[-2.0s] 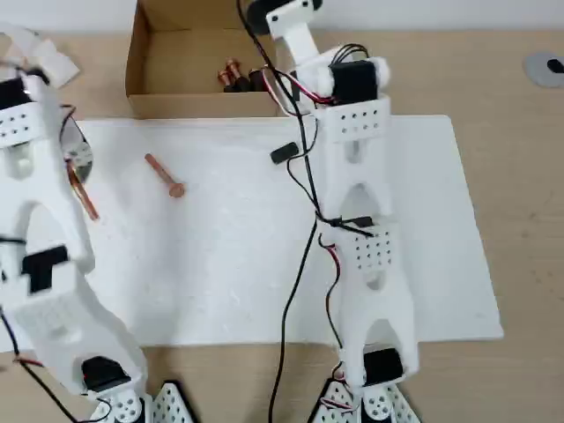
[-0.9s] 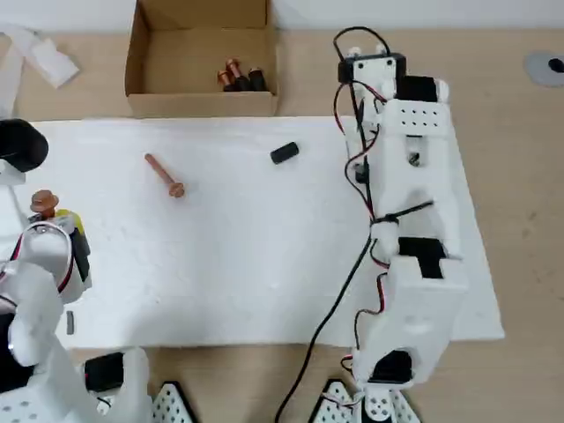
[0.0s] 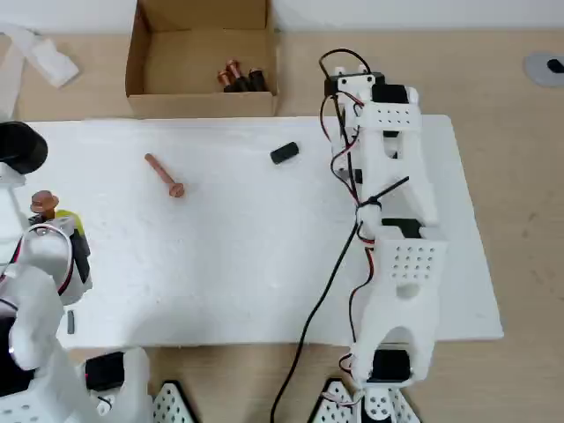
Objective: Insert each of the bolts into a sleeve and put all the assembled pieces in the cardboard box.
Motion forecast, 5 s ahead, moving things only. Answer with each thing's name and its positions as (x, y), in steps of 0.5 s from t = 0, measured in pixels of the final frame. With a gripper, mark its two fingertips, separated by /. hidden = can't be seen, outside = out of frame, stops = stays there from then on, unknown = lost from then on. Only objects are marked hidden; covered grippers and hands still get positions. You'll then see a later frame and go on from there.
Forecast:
copper bolt: (52, 223) (52, 223) (52, 223) (52, 223) (52, 223) (82, 209) (158, 174) (234, 139) (270, 139) (285, 152) (257, 182)
black sleeve: (361, 171) (360, 171) (360, 170) hidden hidden hidden hidden (313, 188) (304, 189) (295, 189) (292, 184)
left gripper: (41, 217)/(58, 212) (41, 217)/(58, 212) (41, 217)/(58, 212) (41, 217)/(58, 212) (41, 217)/(58, 212) (72, 202)/(89, 198) (149, 166)/(168, 164) (227, 129)/(246, 129) (264, 129)/(285, 129) (278, 142)/(301, 141) (243, 167)/(269, 170)
right gripper: (345, 174)/(375, 171) (346, 174)/(368, 170) (352, 170)/(368, 169) (342, 160)/(358, 157) (333, 150)/(349, 145) (324, 151)/(341, 145) (314, 168)/(333, 162) (303, 185)/(325, 178) (293, 189)/(315, 182) (284, 190)/(306, 180) (279, 187)/(302, 174)

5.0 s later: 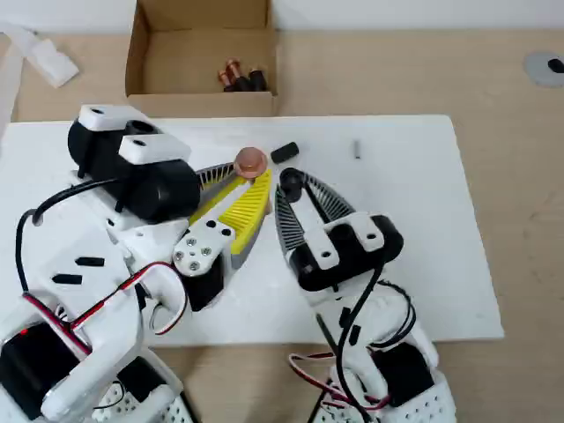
copper bolt: (257, 182) (246, 191) (248, 182) (251, 174) (257, 174) (264, 173) (269, 176) (266, 185) (267, 192) (270, 201) (268, 192)
black sleeve: (292, 184) (270, 197) (270, 197) (270, 197) (271, 199) (271, 199) (271, 200) (271, 200) (271, 202) (271, 203) (269, 195)
left gripper: (243, 167)/(269, 170) (228, 176)/(256, 181) (231, 168)/(258, 172) (235, 160)/(260, 164) (242, 159)/(266, 162) (252, 157)/(274, 160) (258, 161)/(279, 164) (253, 167)/(278, 171) (245, 165)/(276, 171) (233, 163)/(266, 170) (212, 162)/(219, 166)
right gripper: (279, 187)/(302, 174) (259, 200)/(279, 184) (259, 200)/(279, 185) (259, 201)/(279, 185) (260, 201)/(279, 185) (260, 202)/(280, 186) (260, 202)/(281, 187) (260, 202)/(281, 187) (260, 203)/(281, 187) (258, 204)/(280, 187) (256, 195)/(278, 179)

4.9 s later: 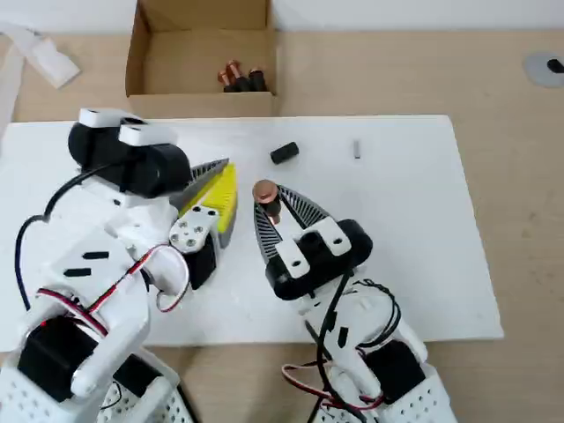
copper bolt: (270, 201) (264, 159) hidden hidden hidden hidden hidden hidden (243, 78) stops
black sleeve: (271, 204) (264, 160) hidden hidden hidden hidden hidden hidden (245, 85) stops
copper bolt in black sleeve: (229, 85) (229, 85) hidden (229, 85) (229, 85) (229, 85) (220, 88) (213, 89) stops
copper bolt in black sleeve: (240, 78) (240, 78) hidden hidden hidden hidden (226, 80) stops
left gripper: (227, 160)/(234, 165) (150, 168)/(159, 169) (75, 134)/(87, 134) (79, 119)/(92, 119) (96, 123)/(107, 123) (108, 128)/(118, 128) (106, 124)/(117, 124) (83, 102)/(95, 102) (79, 116)/(92, 116) (107, 174)/(139, 173) (105, 182)/(134, 185)
right gripper: (256, 204)/(279, 187) (252, 161)/(274, 147) (220, 71)/(238, 60) (234, 76)/(250, 68) (235, 85)/(252, 77) (236, 88)/(253, 81) (233, 88)/(253, 79) (231, 77)/(254, 66) (269, 88)/(294, 76) (328, 152)/(354, 141) (332, 159)/(359, 148)

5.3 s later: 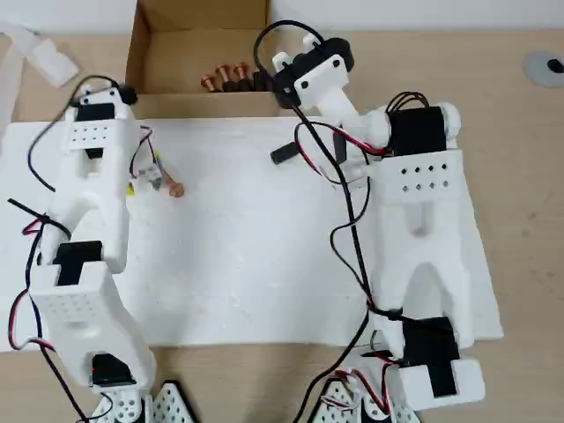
copper bolt: (166, 176) (166, 176) (165, 176) (161, 177) (149, 177) (134, 178) (129, 179) (130, 180) (130, 181) (132, 193) (132, 193)
left gripper: (104, 187)/(131, 193) (106, 185)/(131, 181) (132, 184)/(154, 192) (147, 183)/(159, 188) (137, 180)/(144, 186) (121, 176)/(125, 185) (112, 169)/(118, 175) (108, 160)/(120, 159) (104, 152)/(122, 144) (42, 141)/(63, 134) (66, 157)/(84, 162)

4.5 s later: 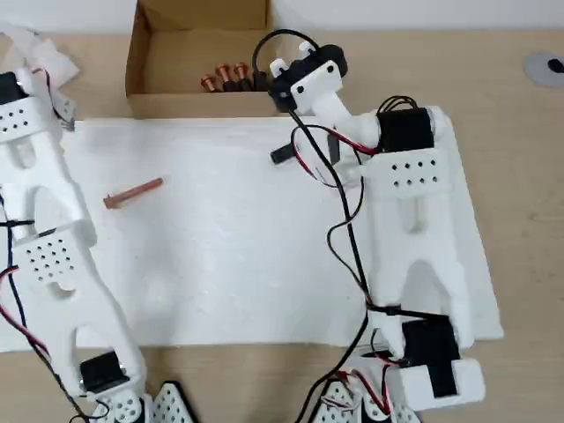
copper bolt: (132, 193) (132, 193) (133, 193) (133, 193) (130, 206) (128, 219) (113, 199) (98, 179) (100, 184) stops
left gripper: (42, 141)/(63, 134) (66, 157)/(84, 162) (89, 172)/(104, 189) (113, 188)/(124, 217) (112, 197)/(117, 218) (111, 207)/(109, 219) (101, 184)/(108, 190) (92, 160)/(106, 161) (94, 165)/(108, 166) stops
right gripper: (330, 167)/(357, 156) (329, 169)/(355, 157) (328, 170)/(354, 158) (326, 171)/(352, 160) (317, 172)/(343, 160) (308, 173)/(334, 161) (291, 163)/(319, 155) (275, 152)/(303, 148) (272, 153)/(299, 153) (271, 154)/(296, 157) (275, 149)/(293, 157)

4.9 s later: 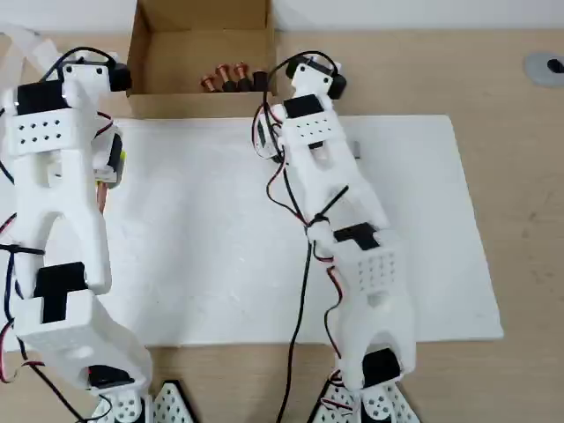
copper bolt: (101, 188) (100, 189) (99, 190) (93, 187) (64, 164) (75, 133) (152, 119) (223, 130) (261, 150) (283, 157) (281, 145)
black sleeve: (285, 153) (283, 147) (282, 140) (280, 135) hidden hidden hidden (311, 181) (299, 189) (292, 193) (291, 192)
left gripper: (95, 169)/(109, 170) (94, 170)/(108, 170) (93, 170)/(107, 170) (86, 166)/(101, 166) (56, 147)/(74, 144) (64, 121)/(86, 114) (137, 103)/(162, 98) (204, 110)/(232, 109) (243, 129)/(270, 132) (267, 136)/(293, 141) (266, 125)/(291, 129)
right gripper: (275, 151)/(293, 159) (274, 144)/(292, 151) (274, 137)/(290, 144) (271, 122)/(288, 126) (275, 87)/(295, 82) (301, 114)/(323, 104) (318, 175)/(341, 165) (298, 187)/(322, 176) (287, 194)/(309, 182) (280, 197)/(301, 185) (279, 197)/(301, 185)

